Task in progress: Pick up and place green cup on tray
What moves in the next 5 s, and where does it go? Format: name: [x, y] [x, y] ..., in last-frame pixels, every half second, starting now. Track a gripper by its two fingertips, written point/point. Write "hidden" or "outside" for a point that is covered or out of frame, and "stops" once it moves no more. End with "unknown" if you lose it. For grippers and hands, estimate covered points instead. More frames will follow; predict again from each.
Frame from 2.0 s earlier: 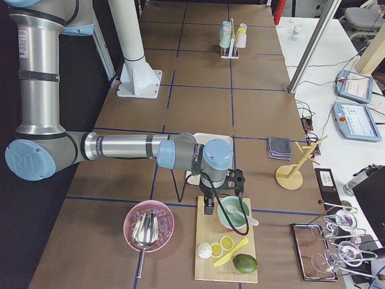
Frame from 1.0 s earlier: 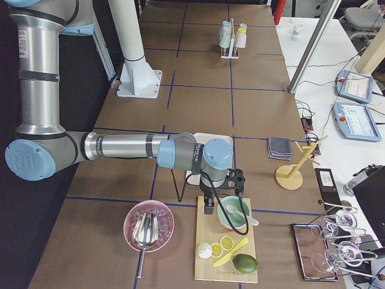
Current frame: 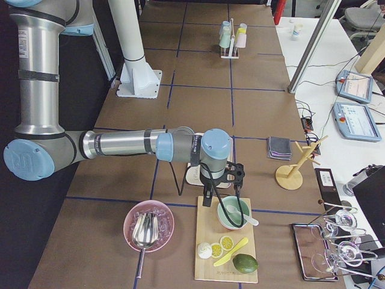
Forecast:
cream rectangular tray: [211, 160] [211, 160] [211, 160] [211, 160] [211, 160] [211, 160] [211, 160] [211, 160] [212, 160] [215, 152] [218, 138]
robot's right gripper: [210, 182]/[207, 203] [207, 172]/[203, 192] [203, 170]/[198, 188] [201, 172]/[197, 189] [204, 173]/[200, 189] [203, 174]/[199, 189] [201, 176]/[198, 189] [200, 178]/[197, 190] [199, 182]/[197, 189] [199, 182]/[199, 183] [202, 163]/[202, 164]

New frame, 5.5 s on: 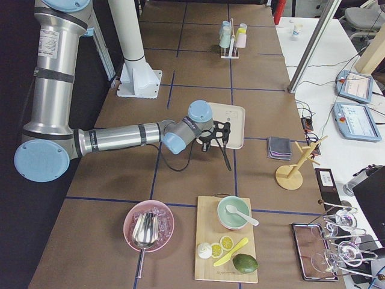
cream rectangular tray: [222, 125] [228, 99] [220, 85] [214, 83] [209, 83] [205, 83] [203, 86] stops
robot's right gripper: [209, 144]/[209, 145] [214, 117]/[214, 118] [206, 100]/[205, 101] [197, 95]/[197, 95] [192, 96]/[192, 97] [193, 96]/[192, 97] [194, 96]/[193, 97] [195, 93]/[194, 100] [200, 88]/[198, 101] [210, 89]/[206, 102] [218, 90]/[214, 104]

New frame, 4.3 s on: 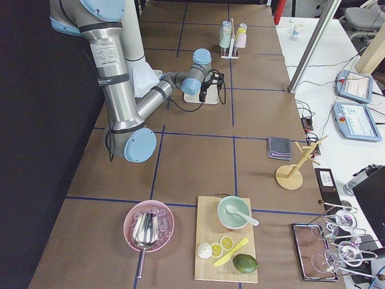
robot's left gripper: outside outside outside outside outside/[215, 3] [222, 4]/[211, 12] [225, 16]/[214, 19] [225, 27]/[215, 24] [223, 36]/[214, 31] [224, 40]/[216, 34] [226, 44]/[218, 38]
robot's right gripper: [207, 89]/[203, 102] [216, 89]/[213, 103] [220, 99]/[218, 113] [215, 122]/[215, 137] [212, 131]/[213, 147] [210, 138]/[210, 154] [209, 144]/[209, 160] stops

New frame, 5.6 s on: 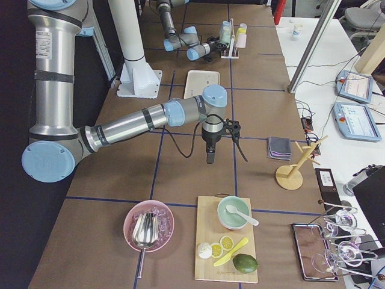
green cup: [225, 40] [225, 40] [225, 40] [226, 38] [227, 33] [227, 31] [226, 30] [227, 23] [227, 17] [226, 11] [222, 26]
robot's left gripper: [229, 44]/[220, 39] [231, 42]/[223, 37] [232, 41]/[224, 37] [232, 40]/[226, 36] [233, 35]/[227, 32] [233, 34]/[226, 31] [232, 35]/[225, 31] [232, 31]/[225, 28] [234, 17]/[227, 16] [233, 10]/[225, 13] [226, 22]/[219, 29]

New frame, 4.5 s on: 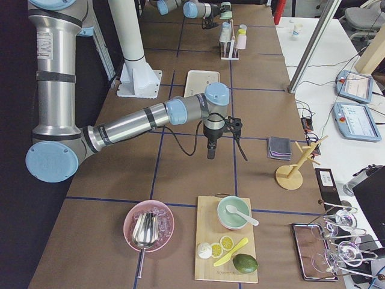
green cup: [226, 11] [222, 25] [217, 40] [213, 52] [211, 61] [210, 65] [209, 69] [209, 73] [209, 75] [208, 77] [206, 79]
robot's left gripper: [233, 10]/[225, 13] [226, 22]/[220, 29] [220, 37]/[214, 46] [217, 51]/[212, 59] [214, 64]/[209, 70] [212, 68]/[206, 72] [213, 72]/[208, 77] [214, 76]/[209, 80] [214, 78]/[208, 83] stops

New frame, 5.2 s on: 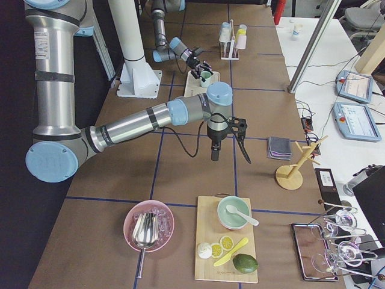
robot's left gripper: [213, 76]/[206, 82] [214, 71]/[206, 78] [222, 56]/[213, 64] [234, 33]/[227, 40] [241, 1]/[237, 6] outside outside outside/[214, 0] stops
robot's right gripper: [217, 142]/[215, 160] [217, 143]/[215, 160] [217, 142]/[216, 159] [218, 142]/[216, 159] [219, 147]/[219, 166] [217, 165]/[218, 185] [217, 177]/[218, 199] [219, 178]/[220, 200] [220, 178]/[219, 200] [219, 181]/[217, 203] [219, 186]/[217, 209]

